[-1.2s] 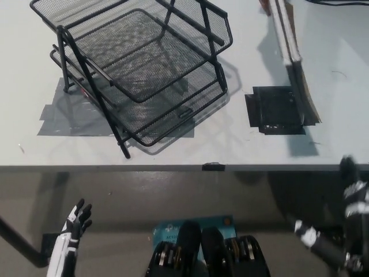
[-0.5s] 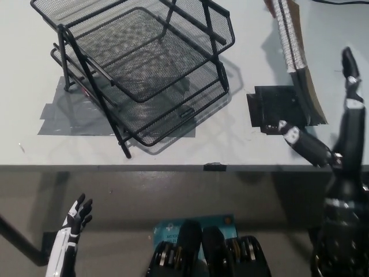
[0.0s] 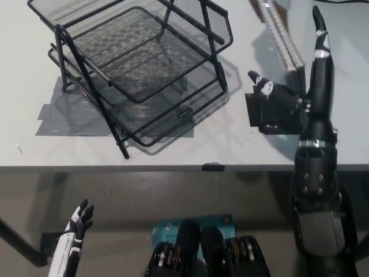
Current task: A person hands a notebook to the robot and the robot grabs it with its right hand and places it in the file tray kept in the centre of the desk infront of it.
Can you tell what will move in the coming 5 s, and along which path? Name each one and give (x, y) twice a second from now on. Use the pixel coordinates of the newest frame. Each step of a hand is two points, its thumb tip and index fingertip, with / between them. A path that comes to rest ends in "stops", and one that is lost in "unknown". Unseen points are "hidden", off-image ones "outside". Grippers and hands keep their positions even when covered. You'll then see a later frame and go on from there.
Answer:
brown spiral notebook: (285, 46) (284, 36) (306, 23) (334, 7) hidden (290, 5) (190, 15) (176, 46) (191, 52) (178, 40) (158, 30)
left robot hand: (93, 206)/(86, 200) (93, 208)/(86, 202) (93, 211)/(87, 204) (93, 211)/(87, 205) (93, 213)/(87, 207) (93, 220)/(87, 214) (94, 219)/(88, 214) (97, 220)/(90, 214) (100, 222)/(91, 213) (102, 224)/(91, 214) (105, 226)/(91, 212)
right robot hand: (250, 73)/(315, 6) (269, 41)/(302, 6) (294, 28)/(323, 23) (322, 14)/(352, 5) outside (287, 26)/(304, 0) (198, 31)/(201, 8) (193, 58)/(183, 46) (208, 68)/(199, 59) (191, 58)/(183, 48) (171, 50)/(162, 38)
human hand: (262, 21)/(283, 12) (243, 14)/(262, 3) (272, 6)/(286, 0) (284, 5)/(297, 0) outside outside outside outside outside outside outside

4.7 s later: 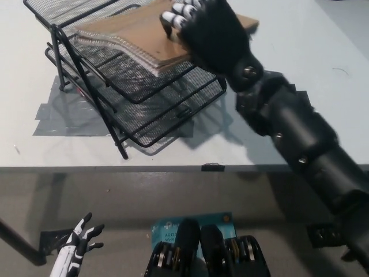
brown spiral notebook: (164, 32) (154, 29) (151, 31) (145, 31) (149, 33) (153, 35) (160, 41) (162, 46) (159, 47) (161, 47) (165, 46)
left robot hand: (104, 226)/(91, 214) (107, 227)/(91, 211) (108, 227)/(91, 210) (109, 229)/(92, 211) (111, 231)/(94, 210) (112, 229)/(95, 207) (114, 223)/(95, 199) (114, 219)/(95, 195) (113, 214)/(95, 194) (108, 204)/(97, 191) (103, 194)/(98, 188)
right robot hand: (178, 50)/(169, 38) (167, 51)/(157, 39) (167, 56)/(155, 41) (165, 50)/(136, 10) (181, 53)/(172, 4) (197, 56)/(195, 1) (215, 59)/(207, 6) (257, 66)/(255, 8) (293, 73)/(299, 8) (268, 128)/(274, 50) (210, 206)/(213, 113)

